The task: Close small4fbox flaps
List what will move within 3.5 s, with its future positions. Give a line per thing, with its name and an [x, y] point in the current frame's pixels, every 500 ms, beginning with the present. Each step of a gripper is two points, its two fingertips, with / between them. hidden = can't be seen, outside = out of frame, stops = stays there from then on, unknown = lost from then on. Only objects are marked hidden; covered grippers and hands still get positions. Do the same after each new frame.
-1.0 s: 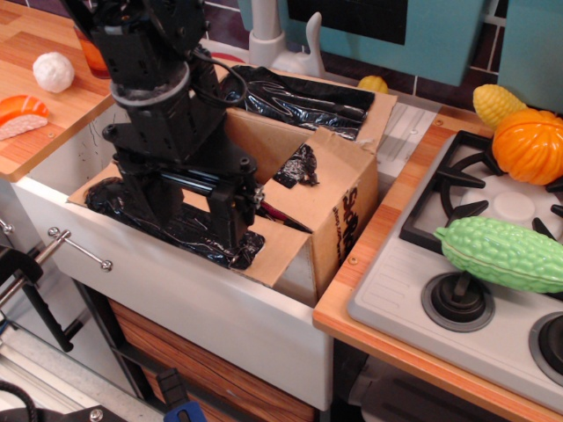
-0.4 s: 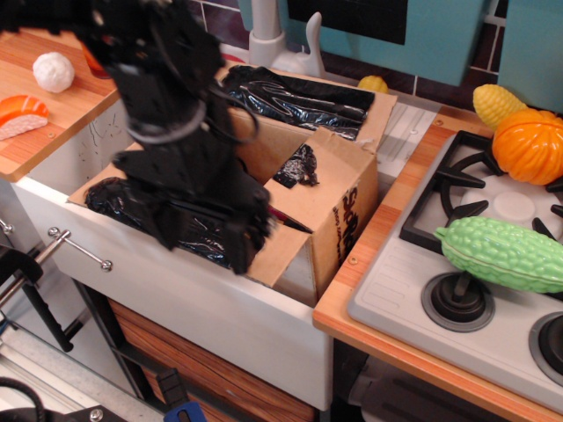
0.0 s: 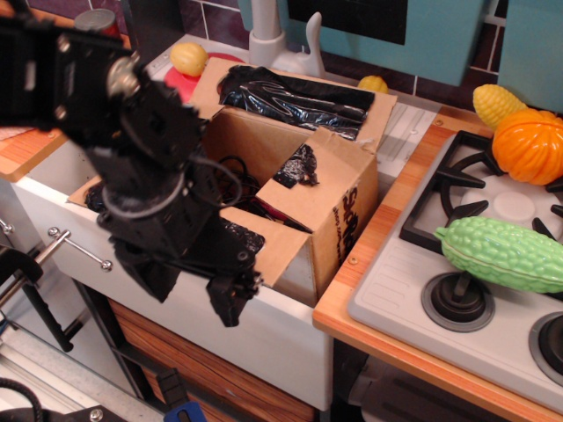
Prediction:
black robot gripper: [161, 302]/[230, 326] [157, 315]/[221, 339] [163, 298]/[226, 323] [172, 274]/[235, 299] [181, 249]/[244, 276] [196, 218]/[258, 246] [223, 185]/[281, 212] [250, 166]/[303, 193]

